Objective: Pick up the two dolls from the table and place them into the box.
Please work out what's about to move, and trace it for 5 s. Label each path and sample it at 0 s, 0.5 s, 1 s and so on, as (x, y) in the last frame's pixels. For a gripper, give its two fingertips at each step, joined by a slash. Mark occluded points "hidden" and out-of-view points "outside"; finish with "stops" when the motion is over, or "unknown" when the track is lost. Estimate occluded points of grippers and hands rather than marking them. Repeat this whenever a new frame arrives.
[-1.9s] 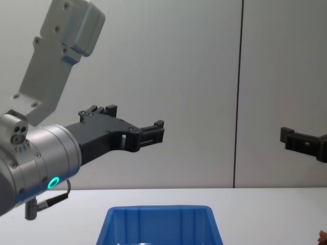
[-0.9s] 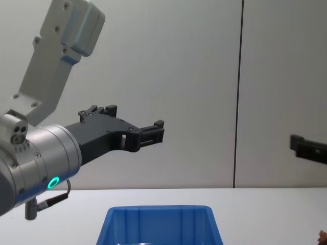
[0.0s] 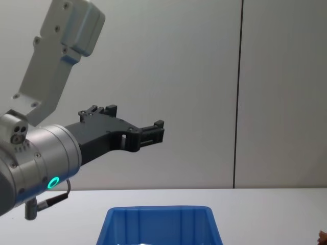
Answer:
brown toy lion: (323, 238) (323, 238) (323, 238) (323, 238) (319, 239) (318, 230) (316, 213) (299, 173) (238, 202) (177, 231) hidden
right gripper: outside outside outside outside outside outside (316, 236)/(324, 232) (291, 192)/(311, 188) (227, 200)/(250, 194) (164, 207)/(190, 199) (155, 205)/(186, 196)

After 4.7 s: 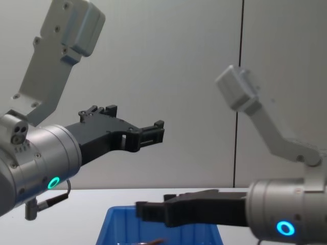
right gripper: (138, 210)/(166, 202) (166, 202)/(199, 193) (194, 193)/(231, 184) (289, 197)/(326, 188) (317, 232)/(326, 222) (323, 241)/(326, 232) outside outside outside outside outside

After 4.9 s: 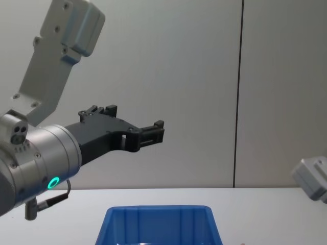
pink toy pig: (243, 244) (267, 232) (259, 212) (230, 188) (200, 163) (173, 203) (147, 242) stops
left gripper: (160, 131)/(113, 114) (160, 131)/(113, 114) (160, 131)/(113, 114) (160, 131)/(113, 114) (160, 131)/(113, 114) (160, 131)/(113, 114) (160, 131)/(113, 114) (160, 131)/(113, 114) (161, 131)/(114, 114) (157, 139)/(111, 122) (128, 168)/(83, 153)
right gripper: outside (269, 242)/(286, 234) (252, 226)/(268, 218) (222, 200)/(239, 192) (193, 174)/(209, 166) (167, 199)/(189, 191) (141, 224)/(168, 215) (155, 205)/(187, 197) (208, 170)/(241, 165) (268, 143)/(302, 141) (301, 129)/(324, 129)

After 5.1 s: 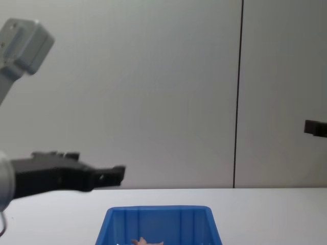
blue toy duck: hidden hidden hidden hidden hidden hidden hidden hidden (30, 231) (39, 196) (67, 169)
left gripper: (122, 175)/(76, 161) (87, 217)/(37, 207) (72, 238)/(22, 230) outside outside outside outside outside (43, 243)/(19, 237) (50, 209)/(27, 204) (76, 181)/(56, 176)
right gripper: (307, 127)/(326, 127) (314, 124)/(326, 124) (316, 122)/(326, 122) stops

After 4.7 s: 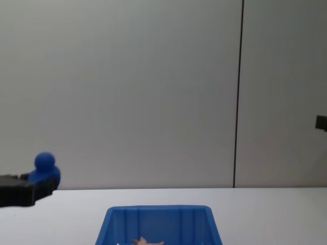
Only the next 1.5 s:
blue toy duck: (44, 174) (83, 167) (124, 168) hidden
left gripper: (55, 186)/(32, 181) (90, 178)/(72, 173) (130, 179)/(115, 173) (170, 187)/(150, 178)

